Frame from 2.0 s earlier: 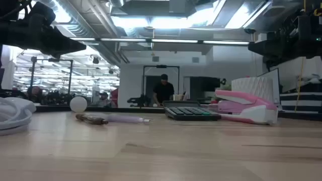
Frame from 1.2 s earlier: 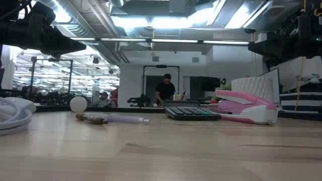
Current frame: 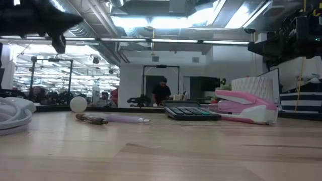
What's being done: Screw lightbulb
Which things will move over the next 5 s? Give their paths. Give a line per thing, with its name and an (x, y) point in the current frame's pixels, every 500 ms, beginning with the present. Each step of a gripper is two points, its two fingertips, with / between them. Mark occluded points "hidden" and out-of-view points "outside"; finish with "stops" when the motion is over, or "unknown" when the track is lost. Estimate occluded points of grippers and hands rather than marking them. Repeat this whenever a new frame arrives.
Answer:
brass lamp socket: hidden hidden hidden hidden hidden hidden hidden hidden hidden (70, 104) (116, 103)
coiled white power cord: (13, 116) (13, 116) (13, 116) (13, 116) (13, 116) (14, 116) (15, 116) (15, 116) (30, 116) (107, 114) (170, 110)
robot's left gripper: (82, 19)/(82, 19) outside outside outside outside outside outside outside outside (33, 99)/(50, 95) (125, 99)/(132, 95)

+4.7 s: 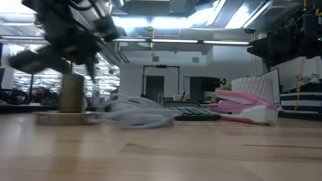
brass lamp socket: (70, 104) (147, 103) (166, 102) (166, 103) (166, 104) stops
coiled white power cord: (138, 113) (192, 108) (206, 108) (208, 109) (209, 110) (211, 111) stops
black calculator: (191, 111) (197, 111) (200, 110) stops
robot's left gripper: (80, 100)/(93, 95) (152, 99)/(156, 95) (165, 92)/(169, 88) (166, 92)/(170, 86) (166, 92)/(174, 80) (161, 79)/(167, 69) (146, 71)/(152, 63) (113, 72)/(119, 69) (91, 86)/(98, 86) (77, 89)/(85, 89) (78, 89)/(85, 89)

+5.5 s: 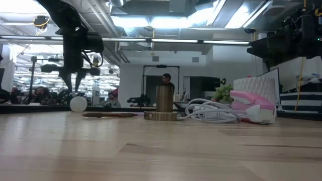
white lightbulb: (78, 105) (78, 105) (83, 105) (87, 105) (86, 105) stops
robot's left gripper: (72, 92)/(75, 92) (73, 92)/(74, 92) (73, 102)/(73, 102) (96, 100)/(96, 100) (99, 99)/(100, 99) (82, 95)/(82, 95) (86, 102)/(86, 102) (81, 111)/(85, 112) (82, 105)/(88, 107) (84, 99)/(89, 101) (78, 98)/(83, 101)

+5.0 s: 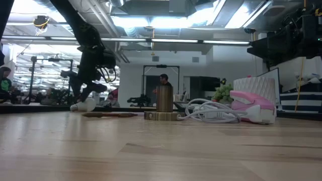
white lightbulb: (84, 105) (95, 105) (98, 105) (104, 105) (99, 105) (95, 105) (92, 105) (92, 105) (91, 105) (90, 105) (87, 105)
robot's left gripper: (78, 98)/(83, 101) (81, 105)/(87, 107) (89, 105)/(95, 107) (108, 101)/(113, 103) (108, 102)/(113, 104) (104, 90)/(110, 91) (87, 89)/(91, 90) (84, 91)/(86, 93) (82, 91)/(83, 92) (77, 99)/(78, 102) (77, 99)/(79, 102)

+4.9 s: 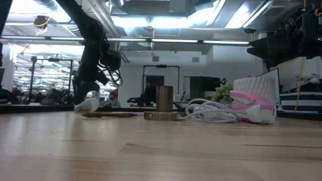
white lightbulb: (88, 105) (87, 105) (88, 105) (91, 105) (92, 105) (93, 106) stops
robot's left gripper: (77, 99)/(79, 102) (78, 99)/(80, 102) (81, 98)/(83, 102) (83, 98)/(86, 101) (88, 101)/(92, 103) (87, 101)/(91, 104) (89, 101)/(93, 104) (86, 99)/(94, 104) (87, 99)/(95, 104) (91, 99)/(97, 104) (92, 100)/(98, 104)

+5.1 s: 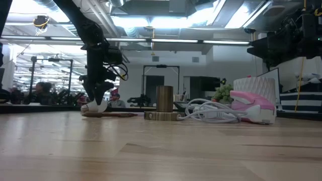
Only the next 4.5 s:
white lightbulb: (95, 106) (95, 106) (96, 106) (100, 105) (104, 105) (115, 94) (129, 63) (143, 37) (137, 23) (148, 39)
robot's left gripper: (92, 100)/(98, 104) (90, 105)/(96, 109) (93, 107)/(99, 111) (95, 108)/(99, 110) (98, 108)/(103, 110) (113, 99)/(119, 100) (131, 71)/(137, 68) (144, 46)/(150, 39) (134, 30)/(143, 22) (146, 51)/(156, 44)

